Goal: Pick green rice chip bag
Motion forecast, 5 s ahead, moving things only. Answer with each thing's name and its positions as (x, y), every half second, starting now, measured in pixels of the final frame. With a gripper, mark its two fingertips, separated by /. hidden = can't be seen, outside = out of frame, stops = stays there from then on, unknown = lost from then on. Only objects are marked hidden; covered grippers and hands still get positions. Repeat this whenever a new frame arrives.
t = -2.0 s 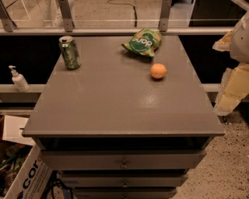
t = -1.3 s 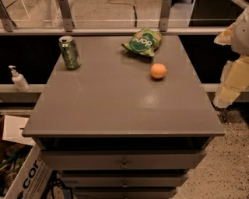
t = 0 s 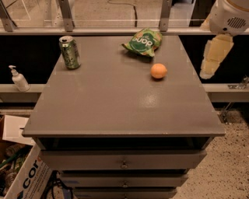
robot gripper: (205, 76)/(202, 28) (201, 73)/(199, 28) (198, 70)/(197, 28) (194, 67)/(194, 27) (191, 64)/(193, 24) (188, 61)/(191, 21) (184, 59)/(188, 20) (178, 60)/(183, 22) (173, 60)/(178, 25) (165, 60)/(171, 29) (159, 59)/(165, 31)

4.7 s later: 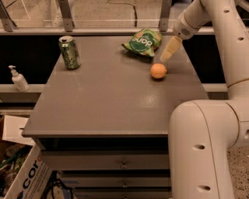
green rice chip bag: (143, 43) (143, 43) (143, 43) (143, 43) (143, 43) (143, 43) (143, 42) (142, 41) (146, 40) (149, 39) (150, 38)
robot gripper: (163, 59)/(168, 30) (157, 58)/(163, 31) (151, 57)/(158, 32) (146, 56)/(153, 33) (143, 56)/(151, 32) (140, 57)/(149, 33) (143, 57)/(150, 36) (149, 56)/(153, 40) (153, 52)/(155, 45) (155, 50)/(156, 47) (155, 47)/(155, 44)

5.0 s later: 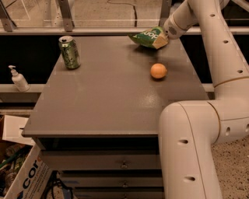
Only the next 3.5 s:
green rice chip bag: (150, 38) (148, 36) (147, 33) (148, 31) (149, 29) (149, 27) (146, 24) (144, 23)
robot gripper: (155, 47)/(155, 44) (153, 40)/(154, 38) (152, 33)/(153, 31) (153, 26)/(154, 24) (155, 18)/(156, 17) (156, 11)/(157, 10) (156, 5)/(156, 4) (155, 0)/(156, 0)

